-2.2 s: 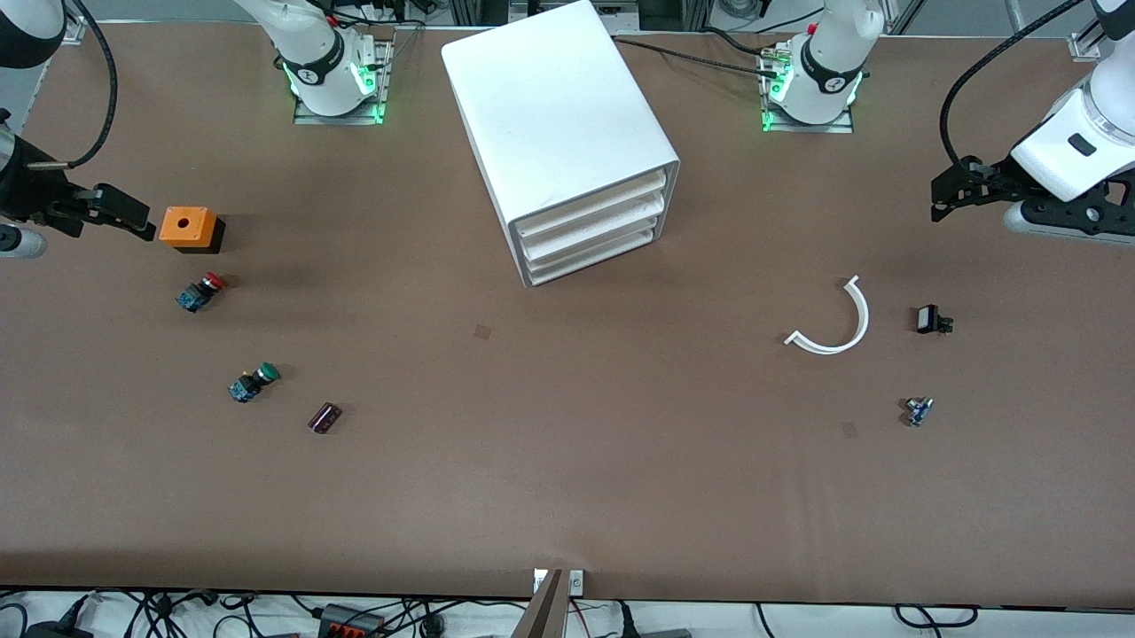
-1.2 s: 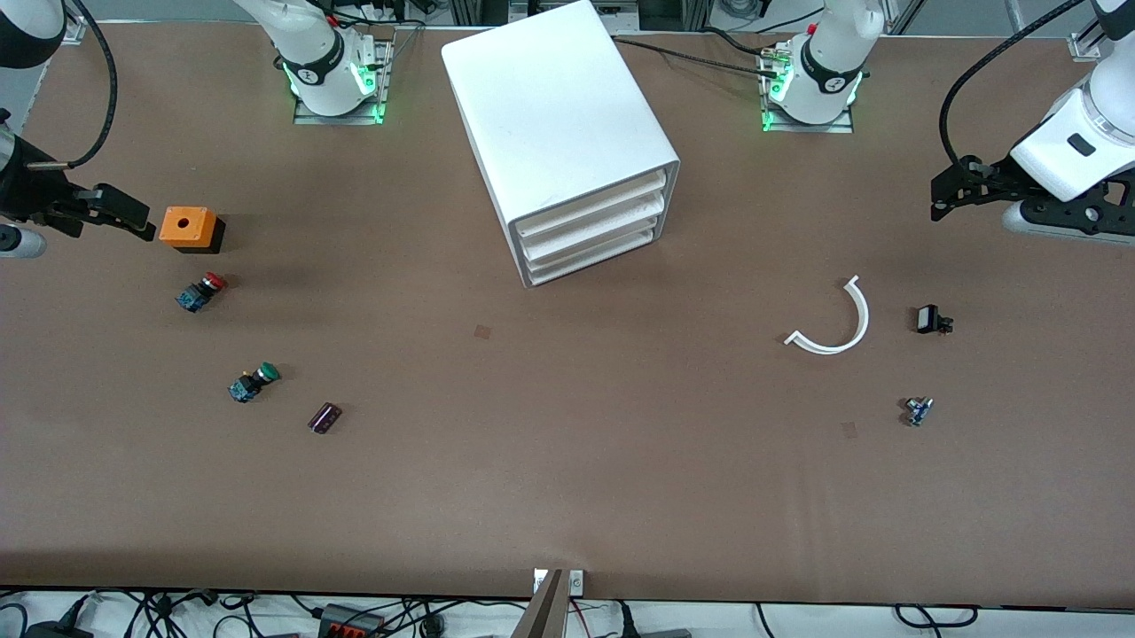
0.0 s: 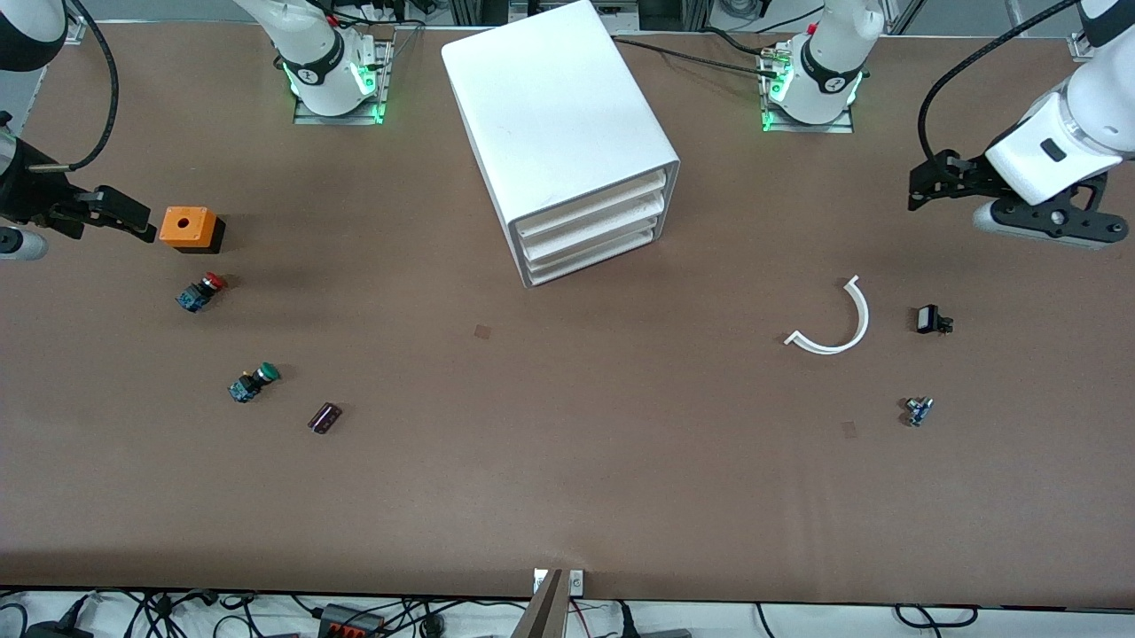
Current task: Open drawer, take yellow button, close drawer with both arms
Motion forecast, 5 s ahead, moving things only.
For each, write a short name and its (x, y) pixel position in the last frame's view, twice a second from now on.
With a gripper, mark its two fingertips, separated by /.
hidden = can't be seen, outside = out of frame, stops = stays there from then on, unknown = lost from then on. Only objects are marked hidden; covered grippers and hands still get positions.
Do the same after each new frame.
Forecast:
white top drawer: (573, 144) (573, 144) (573, 144) (573, 144) (573, 144) (573, 144) (573, 144) (576, 151) (588, 183) (606, 225) (608, 232)
yellow push button: hidden hidden hidden hidden hidden hidden hidden hidden (596, 218) (610, 247) (614, 253)
robot's left gripper: (909, 205)/(978, 217) (834, 175)/(883, 196) (746, 193)/(774, 226) (689, 211)/(697, 241) (654, 197)/(657, 222) (642, 187)/(644, 207) (639, 188)/(640, 197) (638, 190)/(638, 195) (654, 220)/(654, 225) (684, 269)/(685, 277) (707, 260)/(720, 284)
robot's right gripper: (83, 233)/(150, 236) (83, 233)/(150, 237) (84, 235)/(151, 238) (136, 253)/(200, 252) (208, 257)/(272, 255) (258, 249)/(321, 258) (263, 250)/(324, 261) (278, 249)/(340, 258) (330, 242)/(389, 260) (413, 239)/(458, 277) (509, 243)/(538, 292)

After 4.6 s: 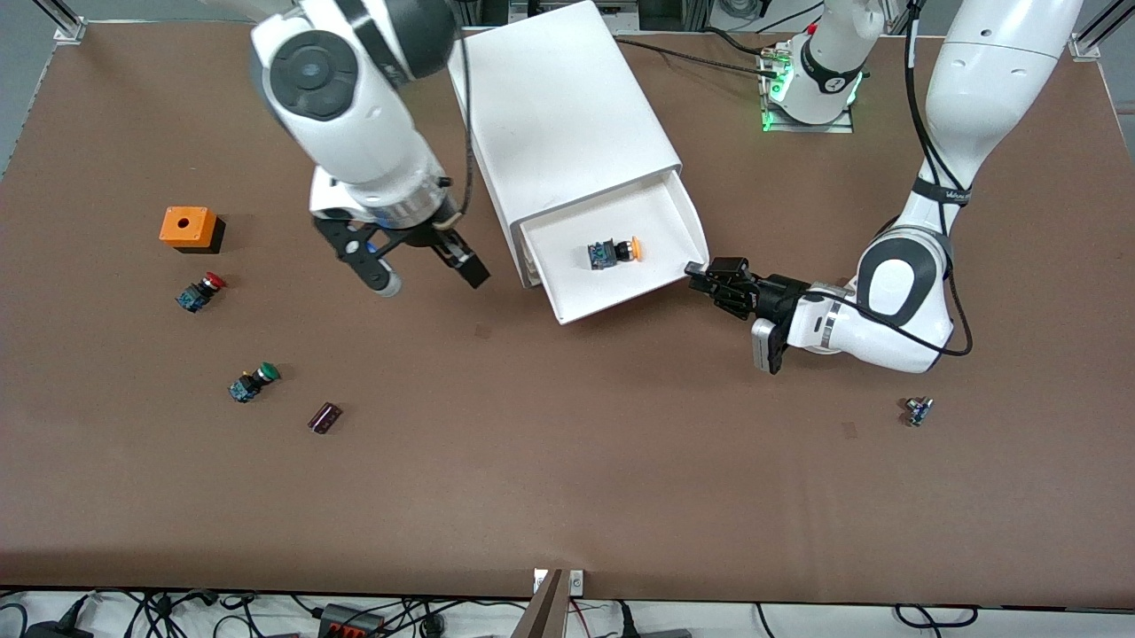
yellow push button: (614, 253) (614, 253) (614, 253) (614, 253) (614, 253) (614, 253) (614, 253) (616, 253) (617, 253) (614, 269) (542, 292)
robot's left gripper: (685, 269)/(688, 280) (717, 258)/(735, 282) (778, 272)/(820, 291) (848, 304)/(904, 322) (862, 333)/(924, 336) (862, 337)/(923, 333) (862, 337)/(923, 333) (862, 337)/(923, 333) (862, 338)/(923, 333) (861, 338)/(922, 333) (809, 340)/(866, 322)
robot's right gripper: (433, 239)/(474, 280) (521, 245)/(548, 294) (559, 250)/(579, 300) (586, 242)/(601, 292) (592, 239)/(606, 290) (597, 237)/(610, 288) (602, 231)/(615, 282) (606, 242)/(613, 272) (611, 243)/(617, 265) (607, 259)/(612, 283) (531, 288)/(543, 310)

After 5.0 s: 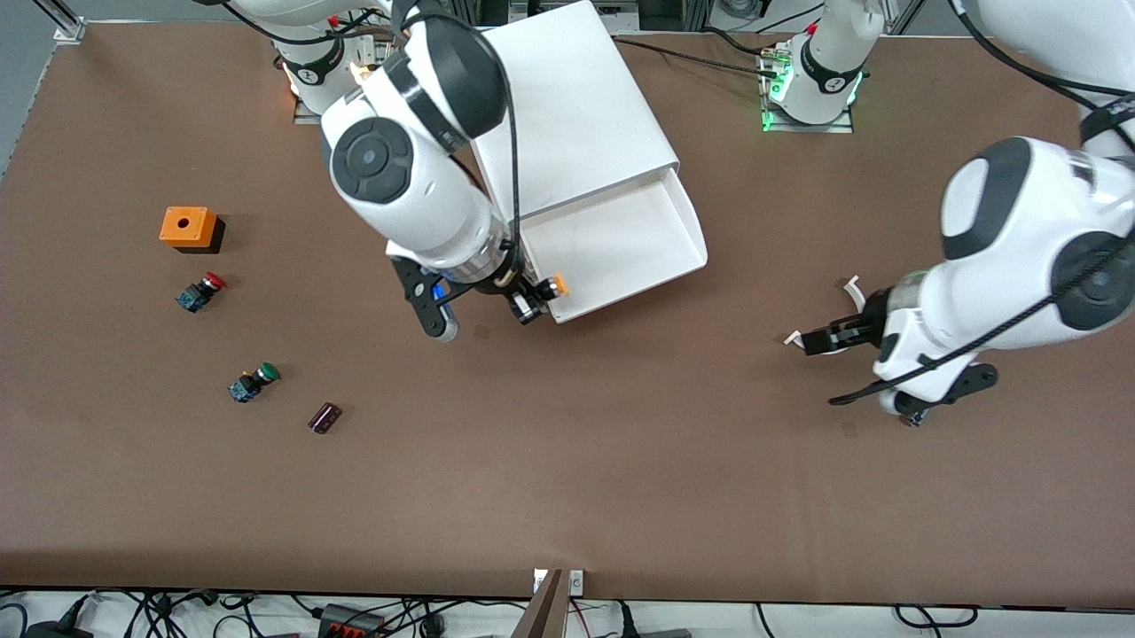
white top drawer: (608, 232) (608, 232) (608, 232) (608, 232) (592, 196) (582, 170) (575, 150) stops
yellow push button: (539, 292) (454, 307) (378, 319) (357, 330) (363, 325) (370, 322) stops
robot's left gripper: (805, 341)/(862, 322) (699, 342)/(751, 318) (644, 330)/(692, 306) (626, 310)/(674, 289) (610, 269)/(660, 252) (599, 245)/(649, 231) (591, 233)/(641, 221) (587, 227)/(637, 215) (590, 226)/(640, 214) (675, 272)/(730, 260) (817, 308)/(880, 303)
robot's right gripper: (528, 288)/(541, 310) (428, 308)/(447, 324) (365, 324)/(387, 332) (343, 337)/(365, 337) (351, 332)/(372, 330) (361, 324)/(382, 320) (360, 328)/(383, 323) (321, 340)/(373, 335) (245, 340)/(305, 340) (176, 329)/(243, 334) (61, 312)/(133, 320)

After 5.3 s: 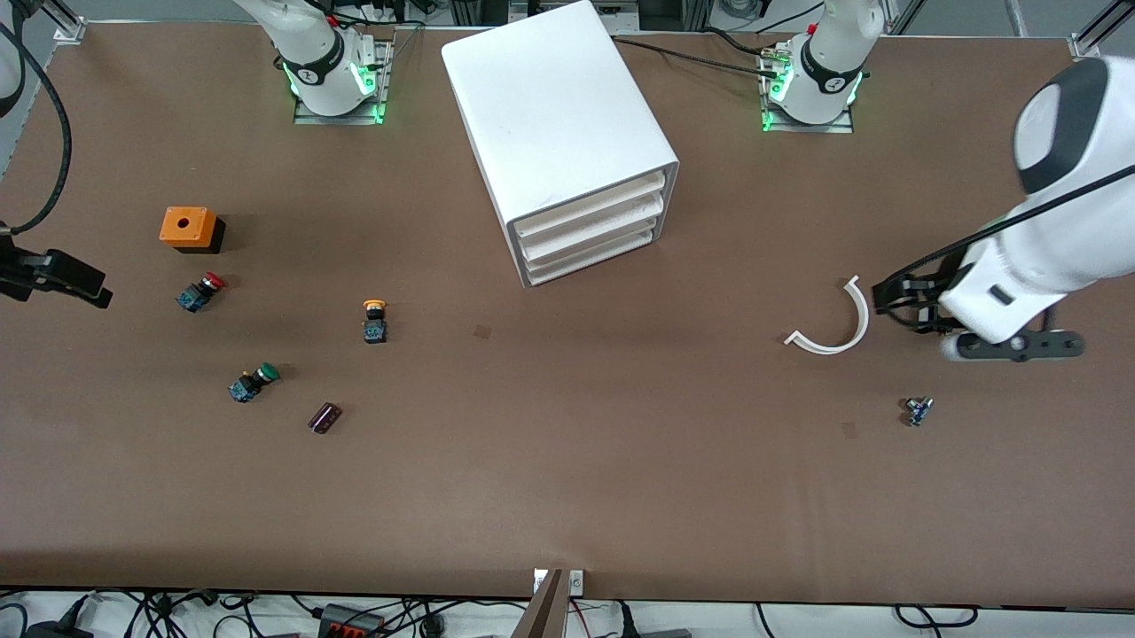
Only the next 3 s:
robot's left gripper: (879, 306)/(946, 305) (958, 259)/(1030, 265) (948, 242)/(1021, 249) (943, 236)/(1015, 244) stops
robot's right gripper: (32, 294)/(106, 301) (57, 263)/(128, 269) (71, 245)/(140, 251) stops

